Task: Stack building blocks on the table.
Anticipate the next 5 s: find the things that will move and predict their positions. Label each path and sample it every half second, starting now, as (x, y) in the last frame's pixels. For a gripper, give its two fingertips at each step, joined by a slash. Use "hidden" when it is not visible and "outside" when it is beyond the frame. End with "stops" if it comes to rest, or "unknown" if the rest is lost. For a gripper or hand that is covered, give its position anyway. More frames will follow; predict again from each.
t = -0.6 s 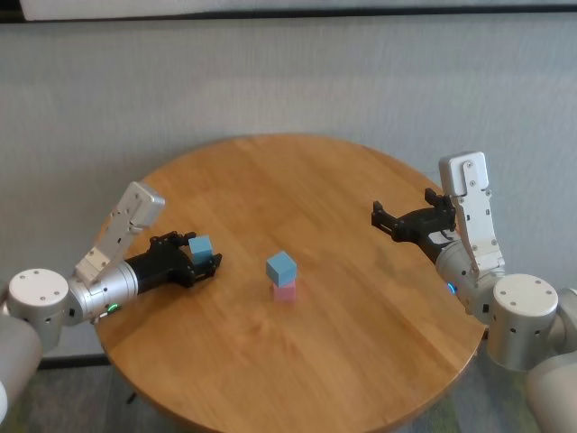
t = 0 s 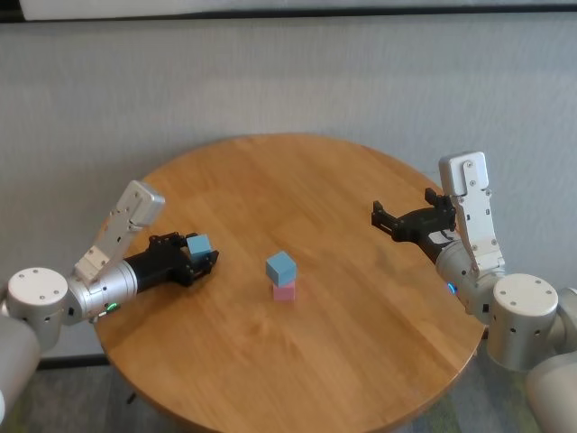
light blue cube: (199, 248) (214, 242) (228, 235) (240, 244) (239, 230) (247, 226) (257, 227) (265, 233) (272, 239) (279, 245) (281, 249)
robot's left gripper: (191, 237)/(210, 251) (186, 221)/(205, 237) (212, 217)/(231, 235) (232, 225)/(250, 244) (234, 216)/(252, 235) (242, 211)/(261, 230) (253, 217)/(271, 235) (260, 226)/(278, 245) (267, 227)/(286, 247) (274, 231)/(292, 251) (277, 235)/(295, 255)

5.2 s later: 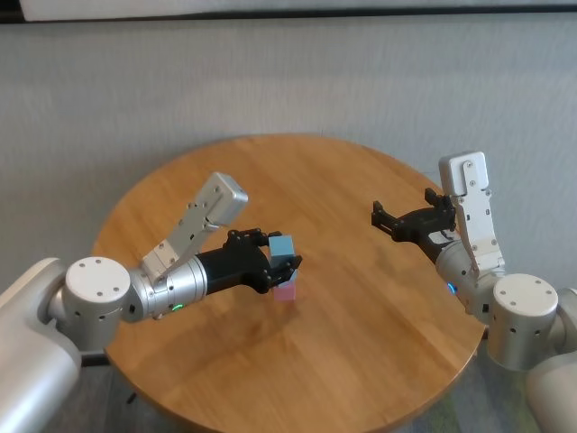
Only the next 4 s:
robot's left gripper: (278, 236)/(296, 255) (280, 236)/(297, 256) (280, 237)/(297, 257) (277, 237)/(296, 257) (273, 231)/(299, 259) (270, 217)/(302, 252) (241, 193)/(276, 229) (171, 174)/(210, 206) (141, 172)/(182, 202)

